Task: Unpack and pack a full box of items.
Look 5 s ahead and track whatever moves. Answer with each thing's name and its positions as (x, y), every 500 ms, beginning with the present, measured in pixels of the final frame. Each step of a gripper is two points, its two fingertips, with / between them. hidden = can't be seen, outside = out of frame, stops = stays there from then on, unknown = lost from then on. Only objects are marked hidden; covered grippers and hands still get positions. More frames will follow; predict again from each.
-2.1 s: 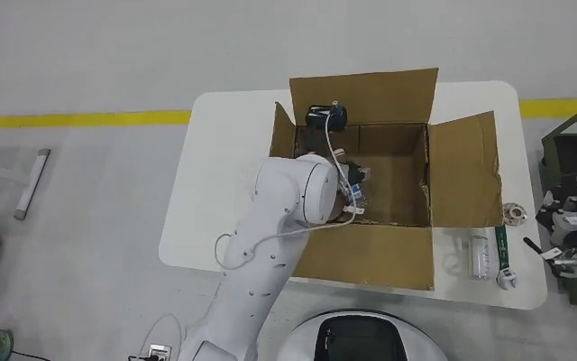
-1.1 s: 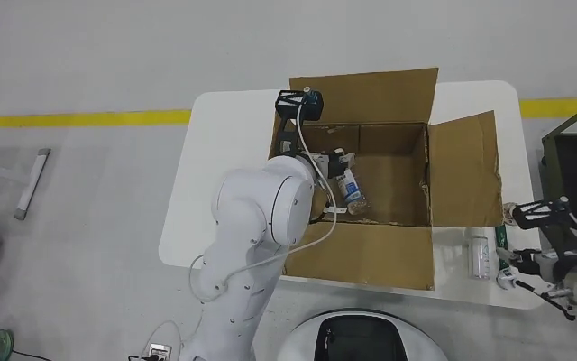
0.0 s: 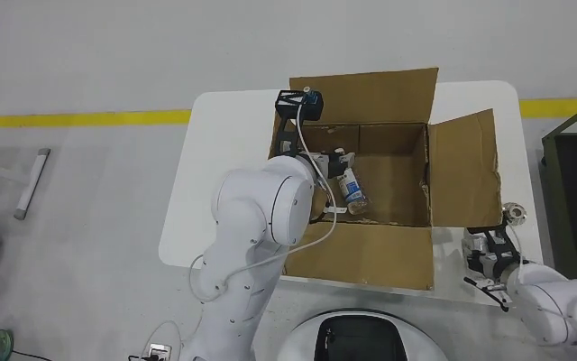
small spray bottle: (479, 251) (477, 248) (545, 179) (456, 172) (376, 179) (340, 184) (316, 192) stops
robot's left gripper: (287, 150)/(356, 159) (287, 150)/(356, 159) (284, 145)/(354, 154) (192, 139)/(265, 118) (180, 150)/(251, 125) stops
robot's right gripper: (461, 252)/(493, 247) (471, 247)/(485, 245) (530, 174)/(545, 176) (439, 171)/(451, 167) (361, 177)/(373, 173) (334, 179)/(346, 175) (317, 184)/(366, 166) (428, 149)/(504, 132) (506, 224)/outside (491, 250)/(543, 243) (489, 249)/(524, 245)

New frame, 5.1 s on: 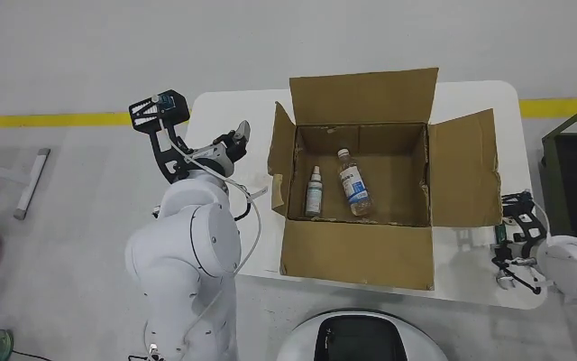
green-handled adjustable wrench: (504, 256) (504, 257) (519, 223) (523, 157) (413, 167) (384, 169) (375, 169) stops
robot's right gripper: (488, 249)/(522, 246) (498, 248)/(506, 247) (518, 215)/(519, 215) (521, 150)/(523, 149) (408, 159)/(409, 159) (373, 166)/(389, 162) (366, 156)/(427, 140) (552, 134)/outside (537, 202)/(573, 198) (511, 212)/(542, 208) (503, 214)/(533, 211)

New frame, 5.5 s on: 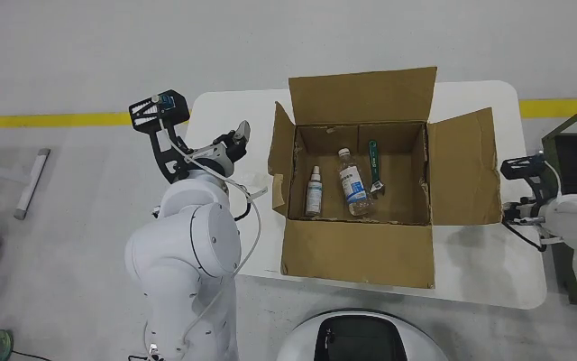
round metal flange: (513, 214) (523, 181) (481, 144) (404, 158) (392, 170) (391, 179) (391, 179) hidden hidden hidden hidden
brown cardboard box: (371, 177) (371, 177) (371, 177) (371, 177) (371, 177) (370, 177) (365, 177) (361, 177) stops
robot's left gripper: (180, 150)/(251, 125) (180, 150)/(251, 125) (180, 150)/(251, 125) (180, 150)/(251, 125) (180, 150)/(251, 125) (180, 150)/(251, 125) (180, 150)/(251, 125) (180, 150)/(251, 125) (192, 163)/(230, 148) (265, 160)/(265, 160) (311, 170)/(311, 170)
robot's right gripper: (502, 212)/(524, 210) (522, 178)/(531, 178) (479, 141)/(487, 138) (398, 154)/(405, 151) (380, 160)/(408, 148) (503, 88)/(505, 88) (491, 143)/(491, 144) (403, 182)/(403, 182) (439, 138)/(439, 138) (468, 101)/(469, 102) (438, 82)/(438, 82)

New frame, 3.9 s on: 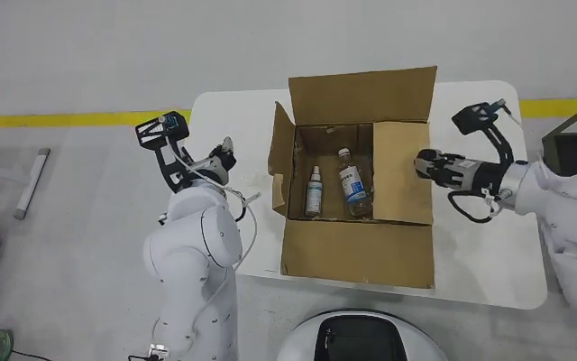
brown cardboard box: (358, 177) (359, 177) (360, 177) (360, 181) (359, 199) (359, 203) (360, 203) (362, 197) (363, 186) (363, 176) (363, 176)
robot's left gripper: (183, 160)/(234, 140) (253, 162)/(253, 162) (307, 166)/(308, 166) (300, 174)/(313, 177) (237, 181)/(298, 182) (211, 210)/(270, 213) (224, 227)/(280, 247) (236, 218)/(291, 245) (244, 187)/(303, 203) (254, 179)/(312, 190) (254, 182)/(311, 191)
robot's right gripper: (412, 163)/(413, 163) (474, 103)/(474, 104) (443, 85)/(443, 86) (423, 81)/(423, 81) (415, 105)/(415, 105) (391, 159)/(391, 159) (389, 156)/(389, 156) (384, 157)/(384, 157) (405, 126)/(406, 126) (405, 147)/(405, 147) (396, 145)/(396, 144)

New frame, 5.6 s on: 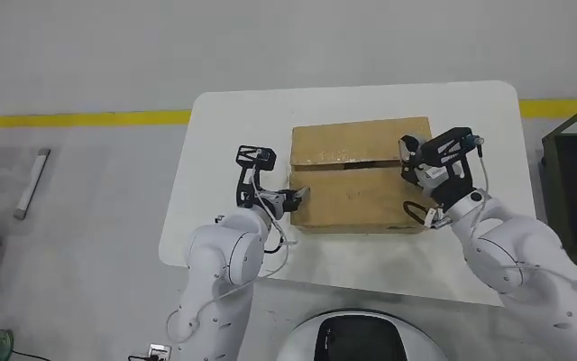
robot's left gripper: (254, 182)/(310, 191) (249, 181)/(307, 190) (214, 193)/(272, 195) (219, 186)/(274, 201) (244, 174)/(292, 196) (232, 157)/(288, 170) (233, 151)/(294, 163) (273, 136)/(331, 163) (306, 134)/(361, 166) (338, 131)/(391, 167) (367, 126)/(420, 167)
robot's right gripper: (397, 141)/(397, 141) (382, 146)/(382, 146) (380, 146)/(380, 146) (381, 148)/(382, 147) (380, 149)/(381, 149) (374, 152)/(375, 152) (374, 150)/(375, 150) (397, 132)/(397, 131) (457, 122)/(458, 122) (497, 128)/(498, 128) (521, 134)/(521, 134)

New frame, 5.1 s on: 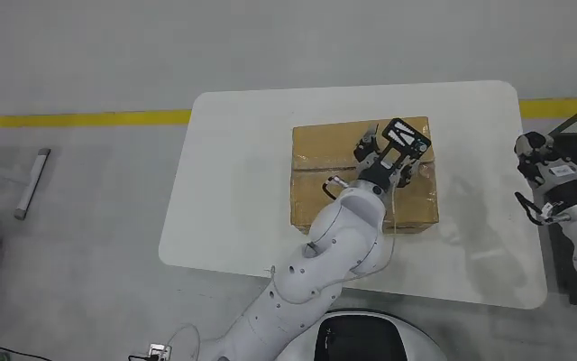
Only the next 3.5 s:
robot's left gripper: (365, 125)/(420, 165) (249, 137)/(318, 148) (160, 189)/(233, 179) stops
robot's right gripper: (518, 136)/(518, 136) (455, 142)/(455, 141) (327, 164)/(327, 163) (292, 155)/(293, 154) (322, 158)/(323, 158) (358, 165)/(359, 164) (402, 155)/(403, 155) (447, 142)/(447, 142)

